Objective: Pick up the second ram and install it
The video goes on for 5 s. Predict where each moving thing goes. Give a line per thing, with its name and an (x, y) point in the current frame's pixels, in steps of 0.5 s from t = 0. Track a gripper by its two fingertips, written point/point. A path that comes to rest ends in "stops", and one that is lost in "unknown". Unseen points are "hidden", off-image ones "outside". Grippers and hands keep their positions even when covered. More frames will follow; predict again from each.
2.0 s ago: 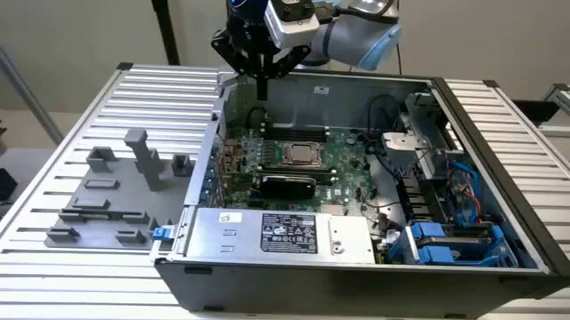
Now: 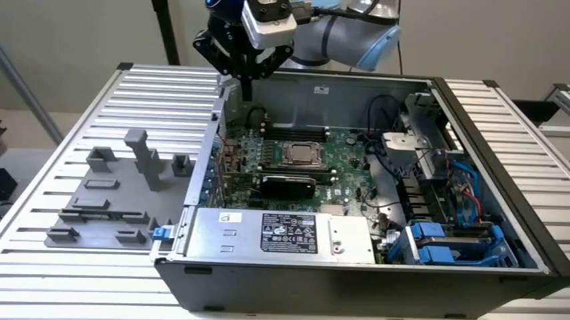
gripper: (250, 99)/(250, 99) (234, 100)/(234, 100) (219, 101)/(219, 101) (202, 103)/(202, 103) (185, 105)/(185, 105) (168, 108)/(168, 108) (151, 110)/(151, 110) (135, 114)/(135, 114) (119, 117)/(119, 117) (104, 121)/(104, 121) (89, 124)/(89, 124)

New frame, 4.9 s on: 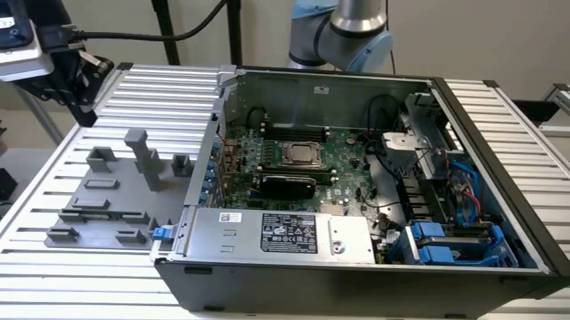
gripper: (92, 124)/(92, 124) (78, 128)/(78, 128) (68, 132)/(68, 132) (63, 134)/(63, 134) (62, 135)/(62, 135) (62, 135)/(62, 135) (62, 135)/(62, 135) (63, 136)/(63, 136) (64, 139)/(64, 139) (66, 142)/(66, 142) (67, 144)/(67, 144)

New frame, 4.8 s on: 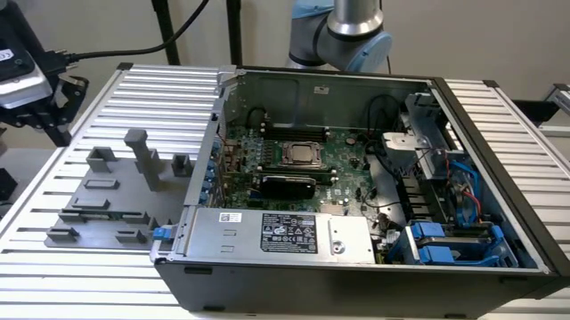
gripper: (66, 143)/(66, 143) (68, 146)/(68, 146) (69, 149)/(69, 149) (70, 151)/(70, 151) (71, 153)/(71, 153) (72, 155)/(72, 155) (73, 157)/(73, 157) (73, 159)/(73, 159) (74, 161)/(74, 161) stops

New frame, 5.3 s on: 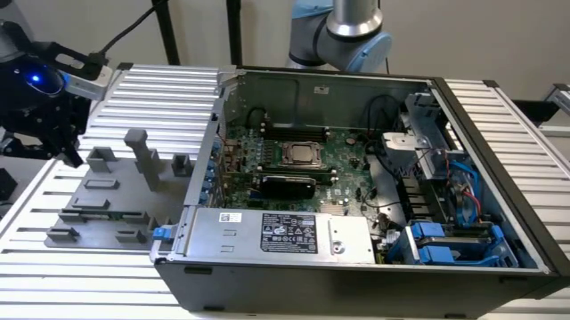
gripper: (76, 165)/(76, 165) (77, 166)/(77, 166) (78, 168)/(78, 168) (79, 170)/(79, 170) (82, 174)/(82, 174) (86, 177)/(86, 177) (97, 153)/(69, 196) (99, 157)/(72, 199) (101, 161)/(75, 204) (102, 166)/(77, 209) (104, 170)/(79, 213)

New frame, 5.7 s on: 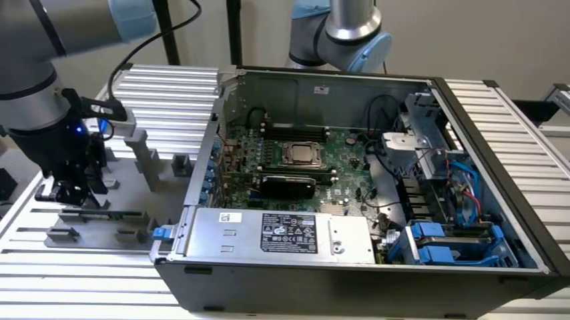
gripper: (107, 176)/(83, 219) (109, 179)/(85, 222) (111, 183)/(88, 225) (114, 186)/(91, 229) (115, 189)/(94, 231) (116, 190)/(95, 232) (116, 190)/(95, 232) (117, 191)/(95, 233) (117, 191)/(95, 233) (116, 191)/(95, 233) (109, 215)/(109, 215)

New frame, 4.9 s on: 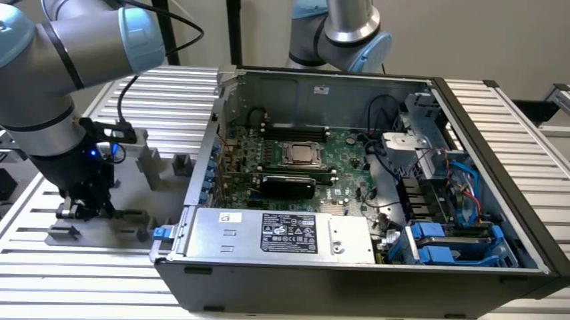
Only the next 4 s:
green RAM stick: (103, 213) (103, 213) (103, 213) (103, 213) (102, 211) (100, 208) (95, 201) (91, 192) (86, 184)
gripper: (109, 215)/(109, 215) (109, 215)/(109, 215) (109, 215)/(109, 215) (109, 215)/(109, 215) (108, 213)/(108, 213) (105, 209)/(105, 209) (100, 202)/(100, 202) (94, 194)/(94, 194) (90, 185)/(90, 185)

